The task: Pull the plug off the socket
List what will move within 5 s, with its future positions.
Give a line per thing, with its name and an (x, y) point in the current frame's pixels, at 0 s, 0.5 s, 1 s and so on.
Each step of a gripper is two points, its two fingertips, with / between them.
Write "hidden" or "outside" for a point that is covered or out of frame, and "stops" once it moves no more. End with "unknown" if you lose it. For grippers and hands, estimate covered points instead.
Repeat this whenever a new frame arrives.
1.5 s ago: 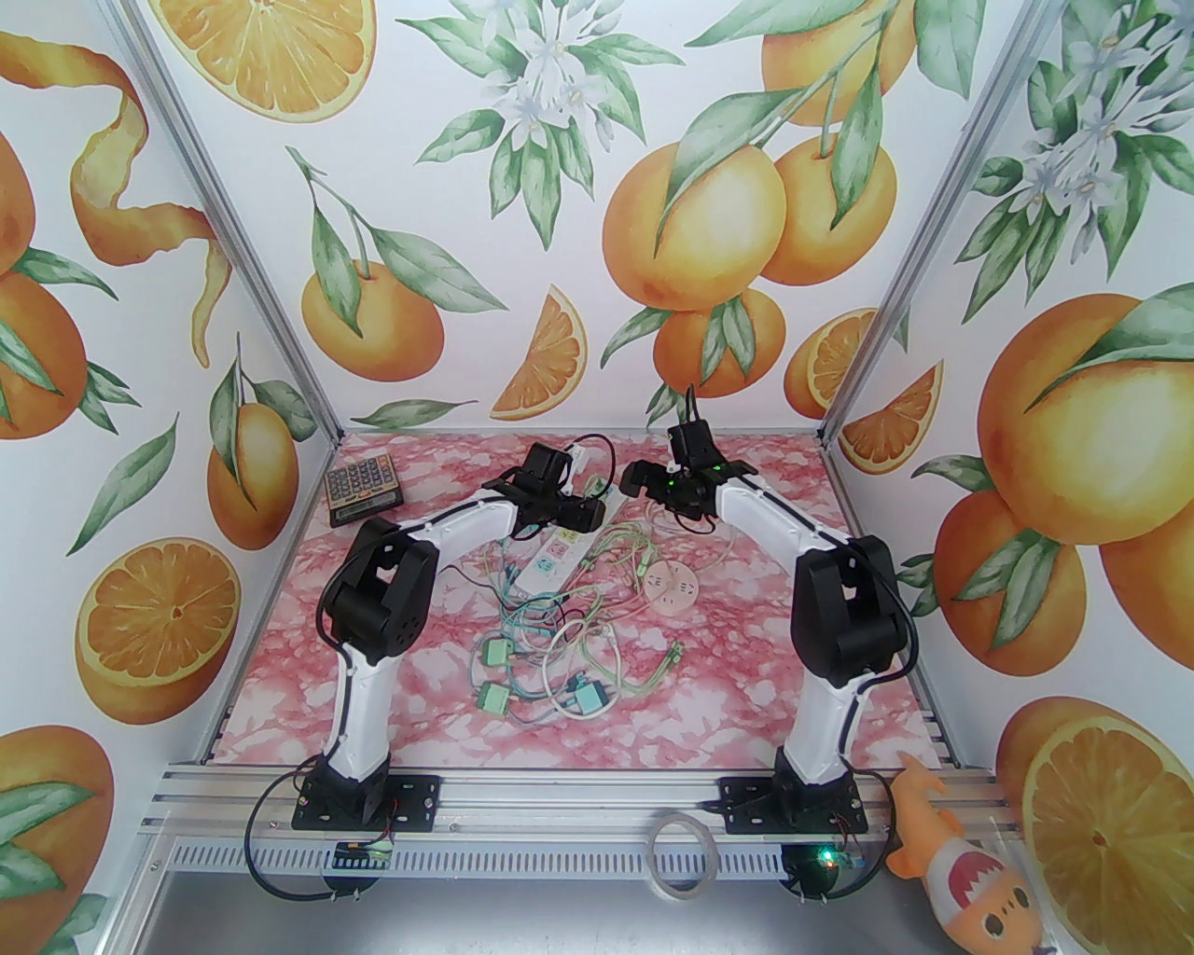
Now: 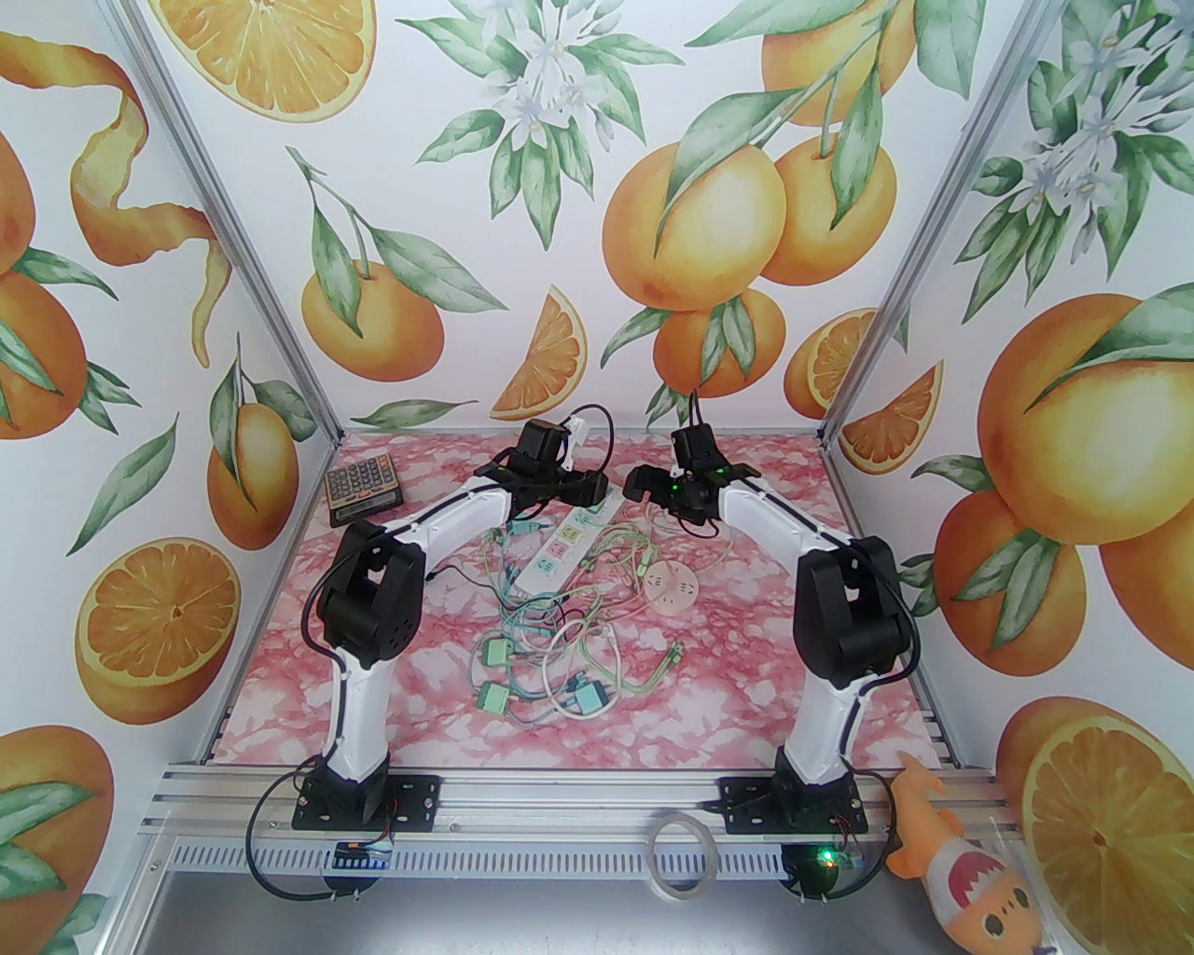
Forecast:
left gripper: (588, 489)/(603, 500) (588, 491)/(603, 502) (588, 494)/(604, 503) (588, 496)/(604, 506) (588, 499)/(604, 508) (588, 500)/(604, 509) (588, 498)/(604, 507) (595, 504)/(610, 513) (584, 492)/(595, 500) (561, 493)/(572, 501) (488, 522)/(500, 531)
right gripper: (632, 489)/(644, 500) (629, 485)/(640, 496) (626, 482)/(637, 493) (622, 486)/(633, 499) (619, 492)/(629, 508) (616, 494)/(627, 511) (616, 494)/(627, 511) (618, 494)/(627, 511) (618, 494)/(627, 511) (618, 487)/(628, 503) (622, 460)/(634, 471)

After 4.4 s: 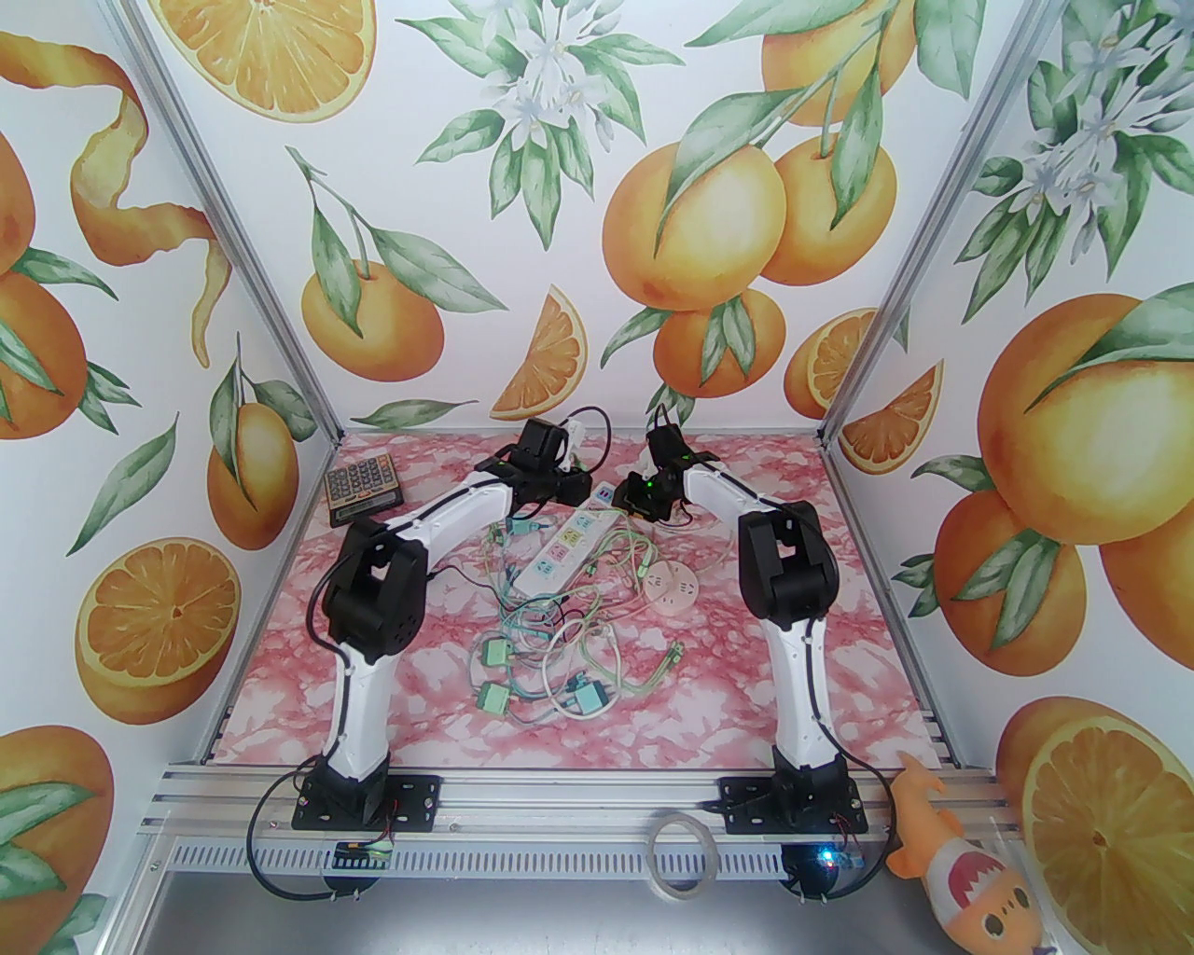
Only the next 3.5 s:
left gripper: (576, 491)/(588, 498) (498, 505)/(510, 515) (444, 591)/(459, 597) (444, 605)/(460, 611) (423, 553)/(443, 565) (333, 505)/(391, 508) (340, 517)/(405, 520) (363, 529)/(425, 532)
right gripper: (618, 494)/(627, 511) (621, 459)/(632, 470) (627, 464)/(638, 476) (633, 472)/(644, 483) (667, 492)/(681, 503) (712, 538)/(772, 546) (720, 540)/(790, 547) (719, 536)/(790, 545)

